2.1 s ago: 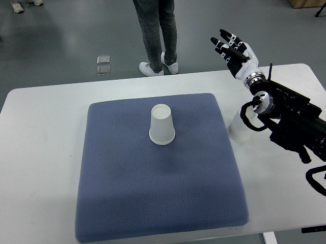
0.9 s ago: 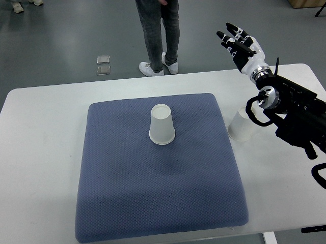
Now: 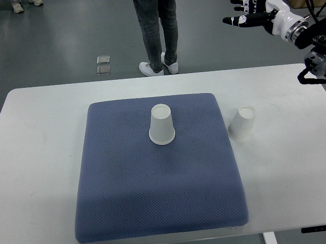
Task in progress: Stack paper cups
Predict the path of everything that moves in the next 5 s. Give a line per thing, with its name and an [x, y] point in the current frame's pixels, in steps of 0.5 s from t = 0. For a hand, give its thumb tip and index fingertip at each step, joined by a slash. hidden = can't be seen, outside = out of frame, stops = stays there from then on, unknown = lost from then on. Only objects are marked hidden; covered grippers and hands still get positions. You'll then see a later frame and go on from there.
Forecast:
white paper cup: [242, 124] [242, 124] [242, 124] [242, 124] [242, 124] [245, 124] [247, 123] [247, 120] [239, 105] [231, 89] [204, 88]
black and white robot hand: [223, 20]/[231, 1] [242, 70]/[227, 50] [250, 101]/[229, 89] [252, 113]/[233, 102] [255, 124]/[236, 115] [254, 127]/[237, 118] [253, 129]/[238, 121] [250, 127]/[237, 119] [242, 111]/[229, 104] [234, 95]/[221, 88] [207, 93]/[193, 87]

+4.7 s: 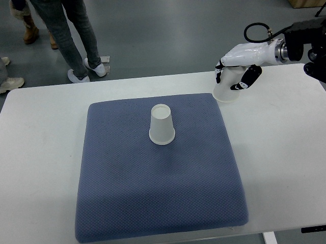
white paper cup: [228, 83] [188, 91] [163, 97] [159, 101] [159, 105] [160, 113] [162, 123] stops
black and white robot hand: [231, 88]/[218, 82] [191, 95]/[176, 91] [166, 102]/[150, 98] [162, 106]/[147, 102] [161, 109]/[147, 105] [164, 112]/[147, 107] [168, 98]/[149, 88] [169, 61]/[154, 43] [187, 23]/[185, 12] [214, 0]/[221, 0] [225, 10]/[229, 0]

